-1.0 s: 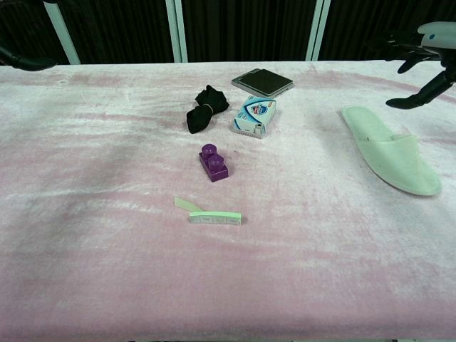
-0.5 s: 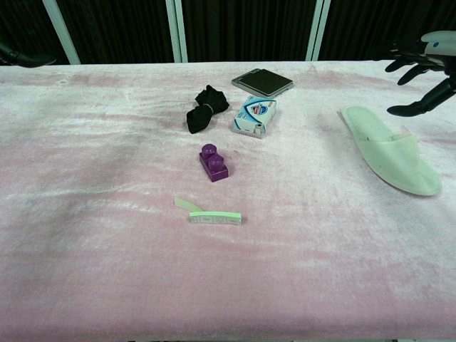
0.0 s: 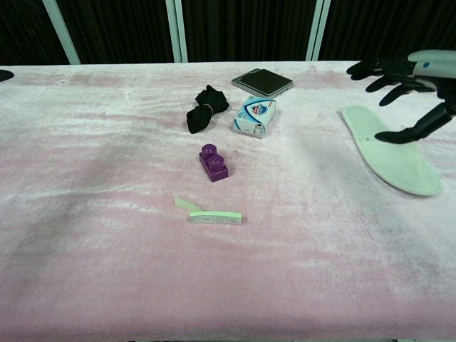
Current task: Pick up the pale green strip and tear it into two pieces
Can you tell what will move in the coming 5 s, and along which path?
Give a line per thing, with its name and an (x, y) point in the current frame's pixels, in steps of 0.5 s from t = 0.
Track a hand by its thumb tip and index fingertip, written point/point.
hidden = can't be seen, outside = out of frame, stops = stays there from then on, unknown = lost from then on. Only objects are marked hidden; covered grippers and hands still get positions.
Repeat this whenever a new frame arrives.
pale green sticky note pad: (215, 218) (215, 218) (215, 218) (215, 218) (215, 218) (215, 218) (215, 218) (217, 209) (236, 172) (256, 115) (216, 87)
pale green paper strip: (190, 206) (190, 206) (190, 206) (190, 206) (190, 206) (190, 206) (191, 205) (198, 196) (212, 157) (224, 105) (180, 77)
left robot hand: (14, 75)/(7, 18) outside outside outside outside outside outside outside outside (38, 68)/(74, 20) (120, 71)/(148, 43)
right robot hand: (375, 136)/(347, 72) (325, 198)/(294, 127) (278, 219)/(255, 157) (244, 231)/(229, 186) (231, 229)/(224, 200) (227, 221)/(225, 204) (226, 223)/(227, 212) (228, 212)/(232, 205) (247, 173)/(251, 167) (270, 113)/(271, 106) (232, 83)/(234, 76)

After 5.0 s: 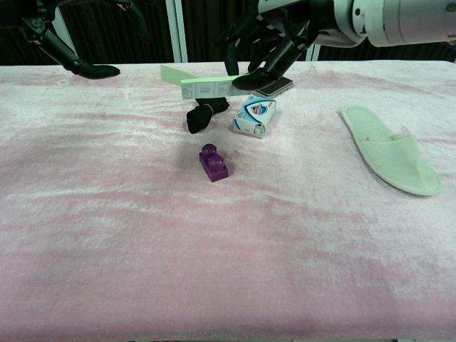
pale green sticky note pad: (216, 87) (192, 94) (197, 99) (196, 100) (196, 104) (201, 101) (221, 103) (256, 126) (279, 176) (286, 201) (284, 197)
pale green paper strip: (180, 77) (158, 83) (164, 90) (163, 90) (164, 93) (166, 90) (146, 94) (106, 119) (101, 166) (103, 202) (103, 202)
left robot hand: (120, 71)/(148, 43) (136, 78)/(160, 62) (137, 85)/(158, 71) (145, 89)/(157, 81) (152, 88)/(156, 84) (153, 86)/(156, 82) (133, 89)/(136, 85) (98, 111)/(100, 108) (93, 154)/(100, 146) (93, 181)/(111, 162) outside
right robot hand: (232, 83)/(234, 76) (207, 89)/(209, 83) (211, 94)/(213, 88) (210, 95)/(212, 90) (211, 99)/(213, 93) (216, 98)/(217, 92) (236, 102)/(237, 95) (269, 123)/(271, 117) (290, 174)/(291, 168) (297, 199)/(297, 194) outside

